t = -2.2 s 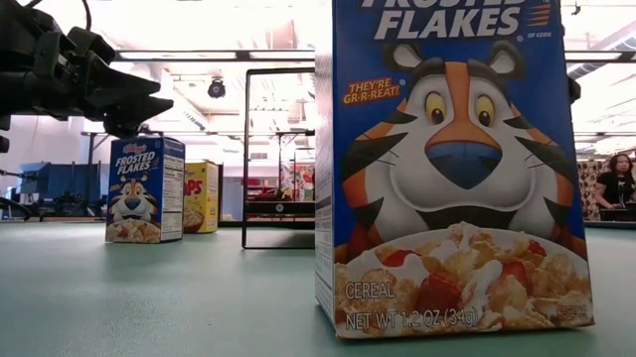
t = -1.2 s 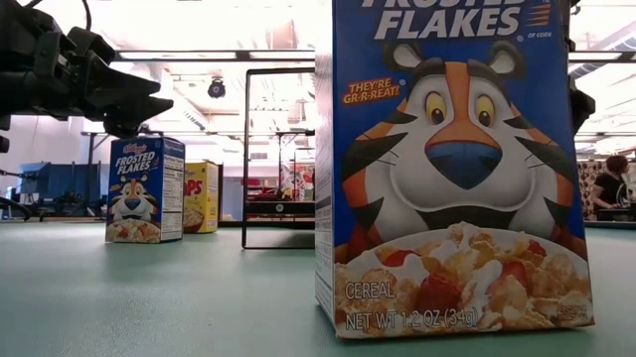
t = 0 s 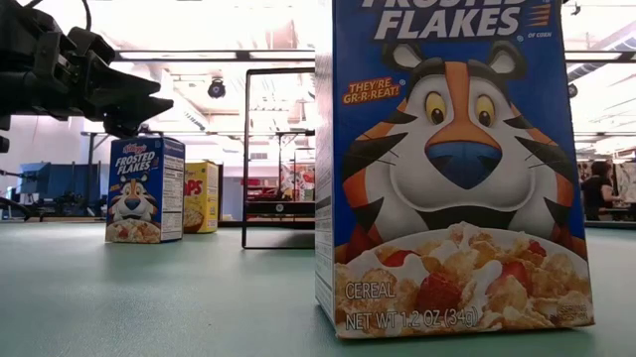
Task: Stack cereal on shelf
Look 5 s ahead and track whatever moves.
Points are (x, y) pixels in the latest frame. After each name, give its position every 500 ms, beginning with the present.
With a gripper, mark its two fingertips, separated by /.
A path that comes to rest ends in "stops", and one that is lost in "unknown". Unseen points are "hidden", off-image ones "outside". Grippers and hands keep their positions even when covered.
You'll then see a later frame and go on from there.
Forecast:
robot's right gripper: (498, 163)/(508, 170) (470, 138)/(470, 144) (442, 125)/(438, 129) (410, 133)/(406, 135) (389, 139)/(385, 140) (375, 136)/(368, 137) (361, 133)/(355, 133) (360, 146)/(354, 145) (356, 150)/(350, 149) (355, 153)/(350, 153) (358, 156)/(352, 155)

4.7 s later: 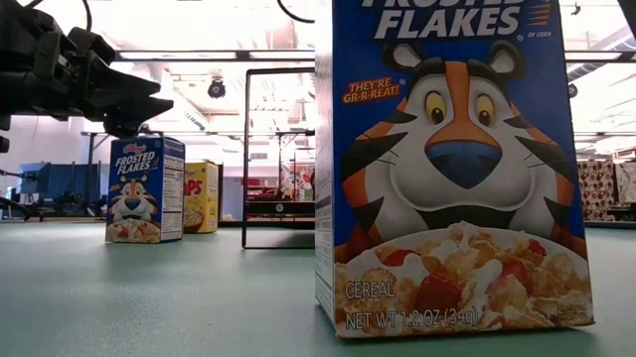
robot's right gripper: (355, 153)/(350, 153) (357, 155)/(351, 155) (355, 144)/(351, 146) (351, 136)/(347, 138) (367, 129)/(367, 133) (412, 123)/(415, 128) (475, 130)/(494, 136) (517, 143)/(556, 153) (528, 132)/(567, 152) (528, 130)/(564, 153) (573, 120)/(614, 148)

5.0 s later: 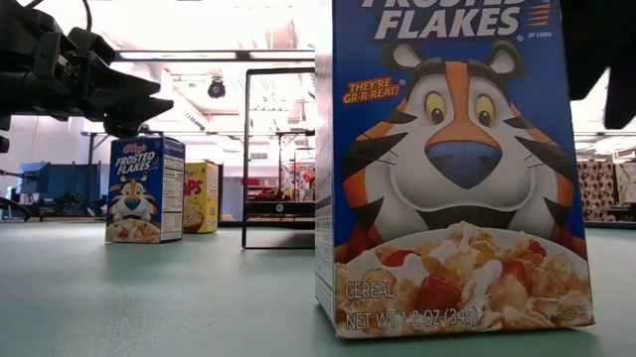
robot's right gripper: (573, 120)/(614, 148) (595, 127)/outside (616, 126)/outside outside outside outside outside outside outside outside outside

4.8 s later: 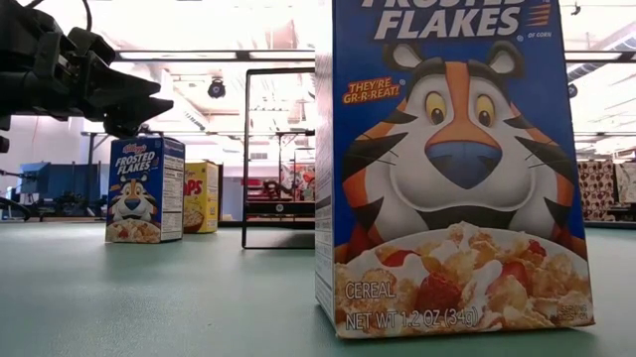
robot's right gripper: outside outside outside outside outside outside outside (625, 96)/outside (529, 72)/(556, 78) (455, 87)/(467, 94) (405, 111)/(406, 119)

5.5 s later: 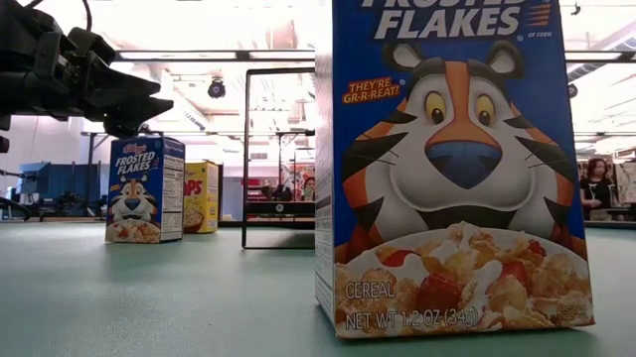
robot's right gripper: (378, 108)/(373, 123) (357, 115)/(352, 134) (355, 117)/(351, 135) (353, 121)/(348, 139) (348, 117)/(343, 139) (343, 108)/(341, 130) (362, 78)/(366, 100) (438, 106)/(459, 116) (512, 113)/(556, 120) (580, 92)/outside (588, 81)/outside

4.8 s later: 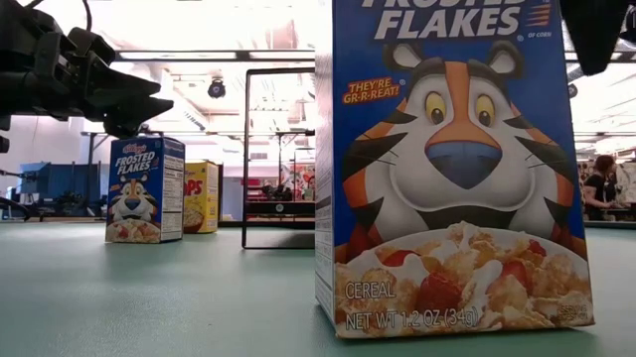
blue Frosted Flakes box: (449, 151) (449, 151) (449, 151) (449, 151) (449, 151) (449, 151) (460, 150) (487, 147) (527, 142) (568, 137) (564, 138)
robot's right gripper: (597, 94)/outside (537, 4)/(579, 105) outside/(471, 91) outside/(440, 43) outside/(409, 36) outside/(374, 74) (444, 22)/(380, 83) (451, 56)/(419, 93) (507, 101)/(507, 117) (555, 115)/(569, 119) (543, 130)/(568, 136)

